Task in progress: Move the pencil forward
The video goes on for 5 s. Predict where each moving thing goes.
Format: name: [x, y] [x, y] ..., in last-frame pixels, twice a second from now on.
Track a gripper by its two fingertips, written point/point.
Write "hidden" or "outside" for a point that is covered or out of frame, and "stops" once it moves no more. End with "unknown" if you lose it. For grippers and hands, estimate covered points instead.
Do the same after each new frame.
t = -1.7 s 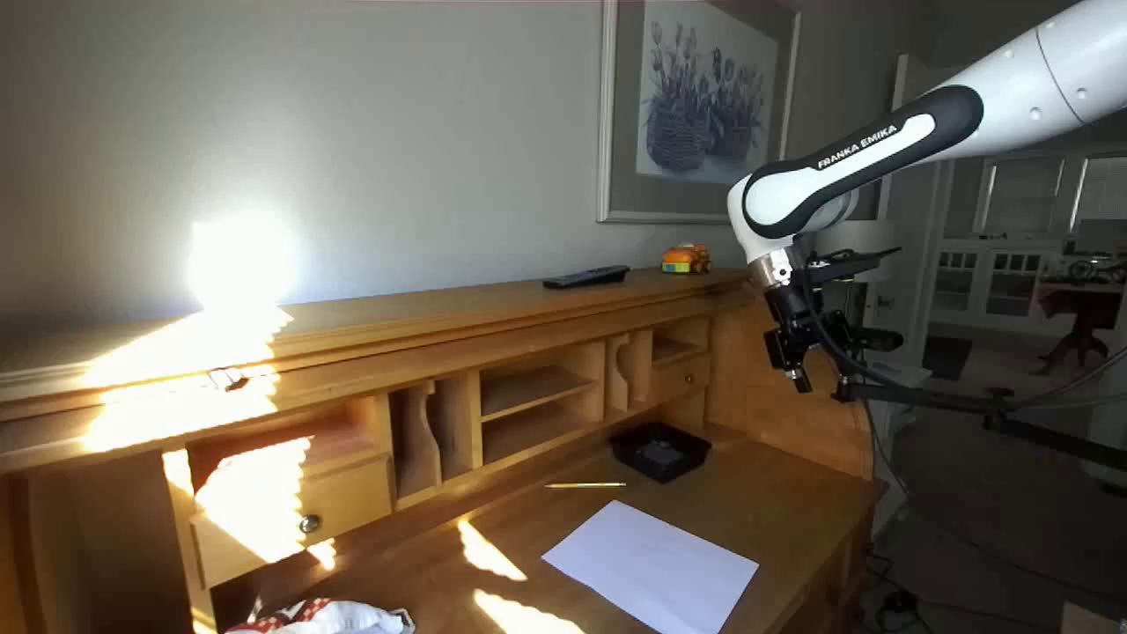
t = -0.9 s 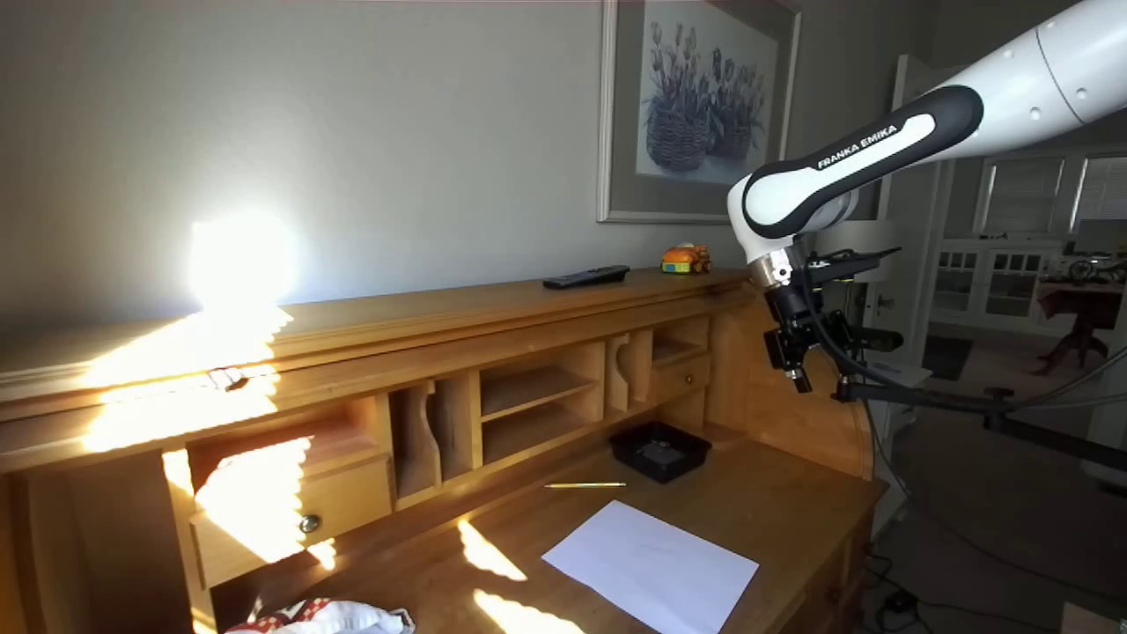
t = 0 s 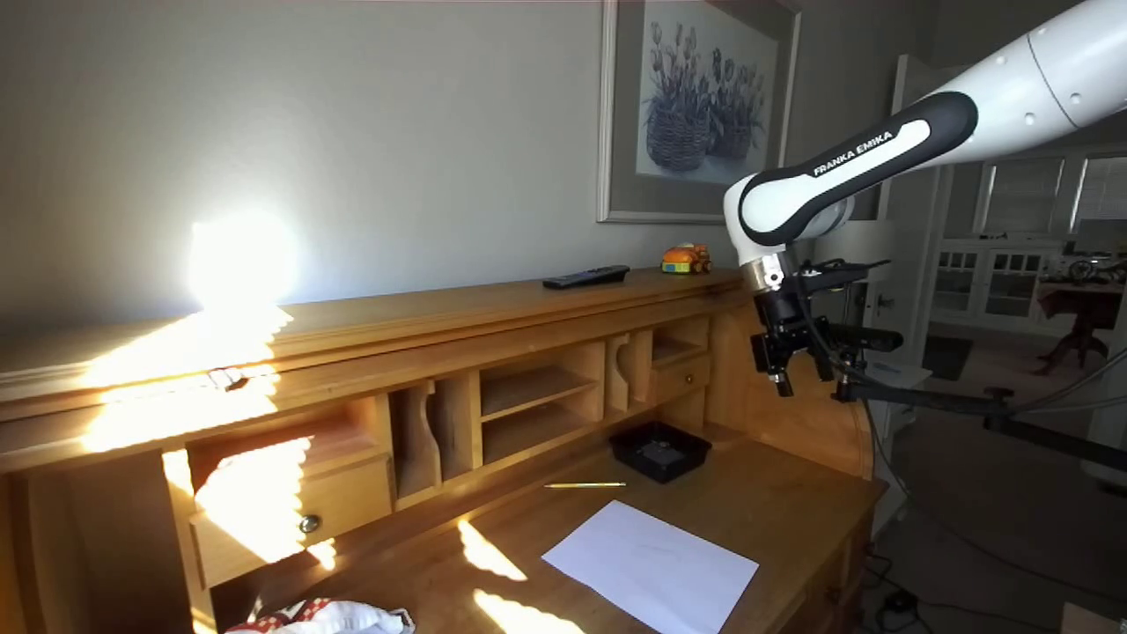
gripper: [825, 382]/[787, 397] [753, 407]/[727, 423] [703, 424]/[688, 444] [688, 448]/[680, 473] [682, 447]/[674, 471] [643, 453]/[634, 478] [626, 450]/[615, 472] [624, 457]/[613, 477] [623, 468]/[612, 489] stops

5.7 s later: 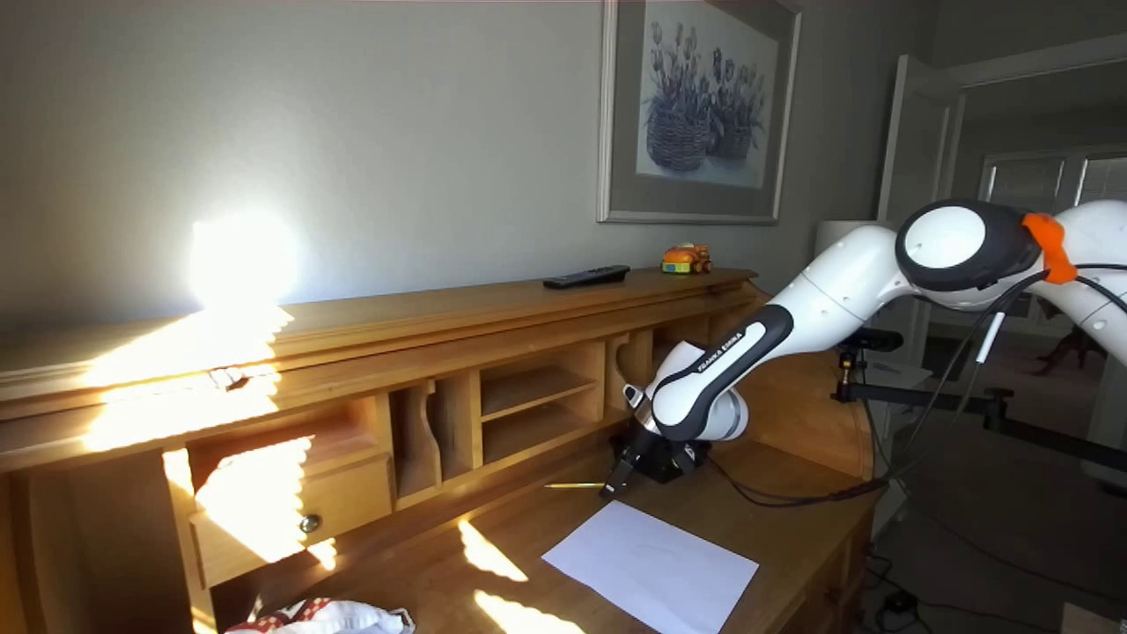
yellow pencil: [586, 484] [586, 484] [586, 486] [586, 488] [586, 490] [586, 492] [587, 490] [604, 481] [652, 488] [684, 506] [693, 517]
gripper: [614, 475]/[604, 496] [615, 479]/[605, 499] [616, 481]/[605, 501] [614, 486]/[605, 502] [608, 493]/[605, 498] [605, 493]/[604, 496] [601, 490]/[600, 492] [622, 482]/[620, 484] [676, 487]/[674, 489] [708, 510]/[706, 512] [709, 522]/[707, 525]

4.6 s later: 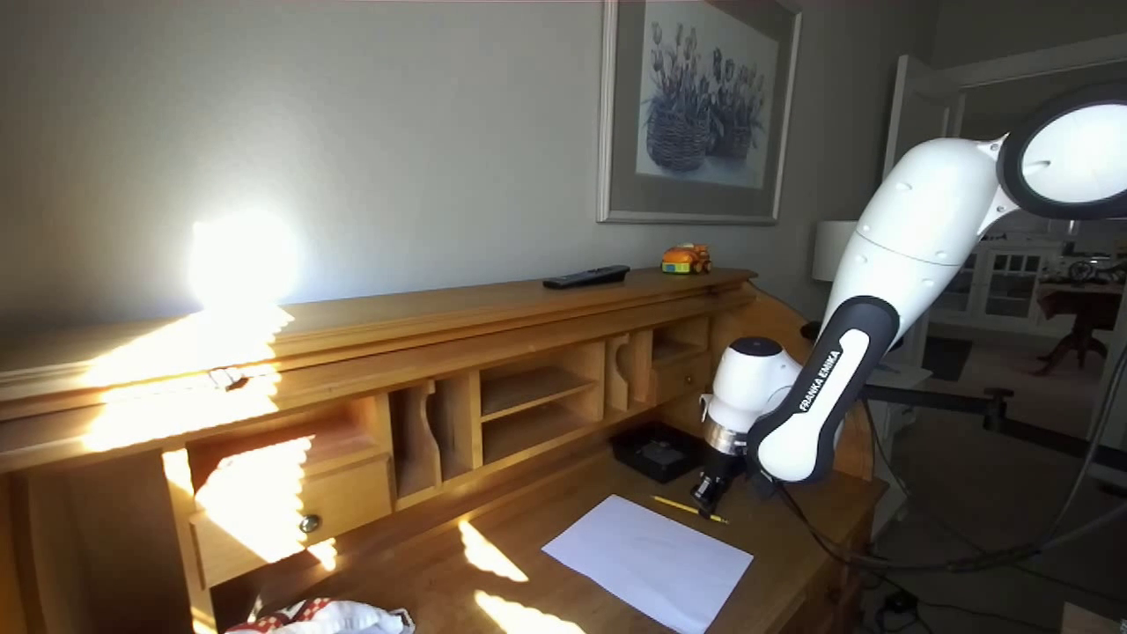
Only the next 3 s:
gripper: [706, 513]/[704, 515] [711, 522]/[709, 525] [722, 519]/[720, 521] [720, 520]/[719, 522] [718, 511]/[708, 526] [712, 490]/[688, 514] [707, 446]/[676, 466]

